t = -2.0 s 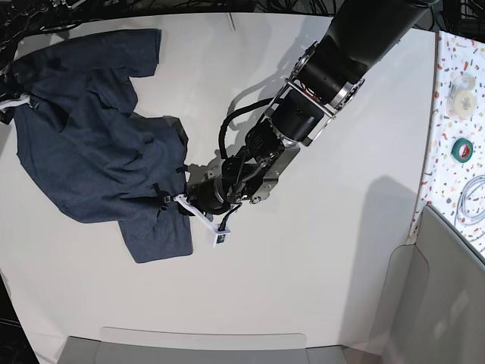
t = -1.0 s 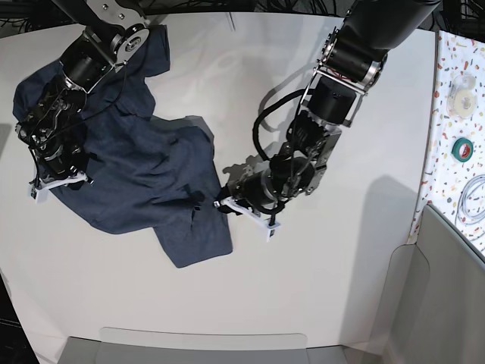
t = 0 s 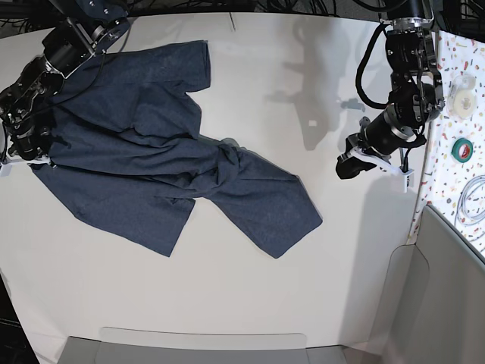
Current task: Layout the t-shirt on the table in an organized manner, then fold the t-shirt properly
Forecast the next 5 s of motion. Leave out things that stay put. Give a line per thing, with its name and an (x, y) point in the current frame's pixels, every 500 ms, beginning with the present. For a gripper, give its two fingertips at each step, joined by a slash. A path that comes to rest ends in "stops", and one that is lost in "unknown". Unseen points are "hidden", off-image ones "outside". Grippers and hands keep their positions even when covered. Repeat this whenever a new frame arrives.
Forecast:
dark blue t-shirt: (157, 149) (157, 149) (157, 150) (157, 149) (167, 145) (180, 142) (188, 139) (190, 137) (170, 129) stops
robot's left gripper: (336, 174)/(336, 174) (321, 187)/(303, 190) (303, 216)/(286, 222) (303, 194)/(302, 195) (328, 185)/(327, 185) (344, 167)/(343, 166) (320, 135)/(319, 134) (318, 99)/(318, 98) (296, 151)/(295, 151) (305, 171)/(303, 173) (369, 177)/(369, 194)
robot's right gripper: (47, 161)/(47, 161) (38, 175)/(38, 175) (49, 167)/(49, 167) (50, 166)/(50, 166) (48, 166)/(48, 166) (48, 163)/(48, 163) (64, 179)/(64, 179) (101, 166)/(101, 166) (63, 143)/(63, 143) stops

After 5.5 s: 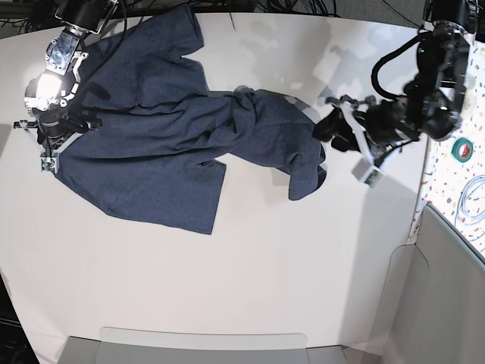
robot's left gripper: (327, 134)/(312, 124) (293, 76)/(278, 56) (248, 78)/(232, 57) (240, 119)/(220, 103) (245, 100)/(225, 85) (247, 95)/(228, 80) (240, 107)/(231, 101) (247, 126)/(246, 126) (246, 136)/(245, 136) (259, 183)/(258, 183) (280, 246)/(279, 245)
robot's right gripper: (66, 140)/(66, 140) (72, 142)/(72, 142) (73, 141)/(73, 141) (73, 140)/(73, 140) (74, 140)/(74, 140) (74, 138)/(74, 138) (74, 138)/(74, 138) (73, 145)/(73, 145) (166, 120)/(166, 120) (166, 119)/(166, 119) (164, 114)/(164, 114)

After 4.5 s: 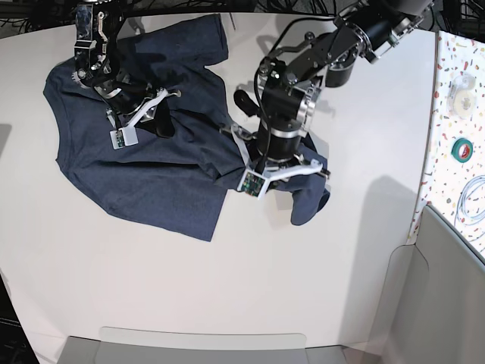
dark blue t-shirt: (167, 134) (171, 135) (171, 134) (171, 134) (171, 134) (171, 134) (171, 134) (171, 134) (171, 134) (176, 134) (182, 134)
robot's left gripper: (259, 183)/(258, 183) (280, 246)/(279, 245) (364, 235)/(331, 236) (352, 137)/(341, 154) (318, 104)/(307, 119) (306, 109)/(296, 122) (305, 109)/(298, 119) (308, 98)/(299, 108) (304, 105)/(297, 113) (322, 113)/(321, 114) (373, 124)/(372, 125)

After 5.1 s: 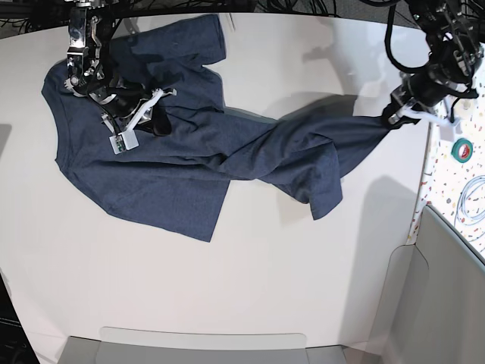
dark blue t-shirt: (183, 133) (184, 132) (184, 131) (184, 130) (184, 130) (184, 130) (184, 130) (181, 131) (178, 132) (175, 133) (153, 137)
robot's left gripper: (381, 121)/(381, 122) (431, 100)/(431, 101) (431, 106)/(430, 107) (401, 65)/(393, 73) (365, 41)/(357, 48) (378, 52)/(371, 60) (378, 53)/(371, 62) (374, 58)/(369, 68) (372, 62)/(372, 63) (351, 122)/(350, 122) (293, 229)/(292, 229)
robot's right gripper: (160, 118)/(160, 118) (138, 121)/(138, 121) (136, 121)/(136, 121) (136, 121)/(136, 121) (136, 121)/(136, 121) (136, 121)/(136, 121) (136, 121)/(136, 121) (136, 121)/(136, 121) (136, 121)/(136, 121) (135, 121)/(135, 121) (122, 118)/(122, 118)

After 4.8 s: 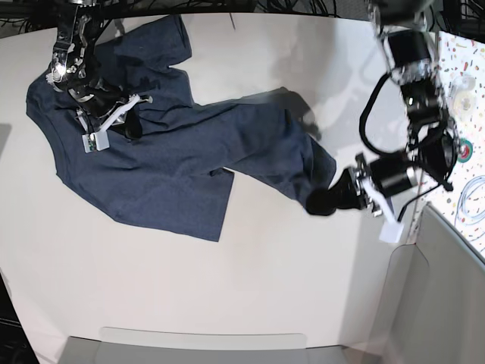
dark blue t-shirt: (168, 136) (124, 140) (146, 146) (164, 138) (174, 133) (182, 128) (170, 123) (158, 121) (159, 122) (152, 130) (156, 124)
robot's left gripper: (308, 201)/(308, 201) (281, 250)/(281, 250) (347, 214)/(347, 215) (368, 148)/(367, 148) (396, 134)/(395, 135) (400, 117)/(399, 117) (400, 129)/(400, 129) (265, 216)/(264, 216) (207, 256)/(206, 257) (134, 289)/(133, 288) (152, 255)/(151, 255)
robot's right gripper: (135, 121)/(135, 121) (96, 104)/(96, 104) (91, 162)/(91, 162) (161, 219)/(161, 219) (138, 198)/(138, 198) (93, 186)/(93, 186) (78, 164)/(78, 164) (76, 142)/(76, 142) (78, 126)/(78, 126) (79, 124)/(79, 124) (81, 121)/(81, 121)

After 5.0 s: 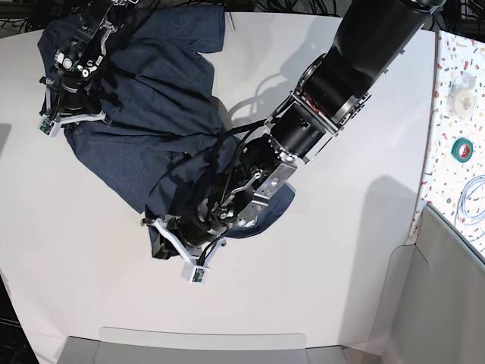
dark blue t-shirt: (156, 124) (158, 123) (159, 122) (157, 123) (155, 124) (152, 129) (164, 129) (168, 128) (168, 128) (164, 127) (162, 127)
robot's left gripper: (152, 255)/(151, 255) (222, 277)/(198, 278) (263, 261)/(238, 269) (314, 188)/(303, 193) (238, 204)/(235, 204) (260, 187)/(257, 188) (314, 158)/(311, 159) (357, 152)/(354, 154) (385, 125)/(375, 136) (347, 125)/(337, 135) (322, 128)/(310, 139)
robot's right gripper: (81, 121)/(81, 121) (83, 117)/(83, 117) (60, 131)/(60, 131) (110, 183)/(110, 183) (112, 172)/(112, 172) (70, 162)/(70, 162) (58, 174)/(58, 174) (60, 186)/(60, 186) (102, 141)/(102, 141) (78, 132)/(78, 132) (78, 132)/(78, 132)

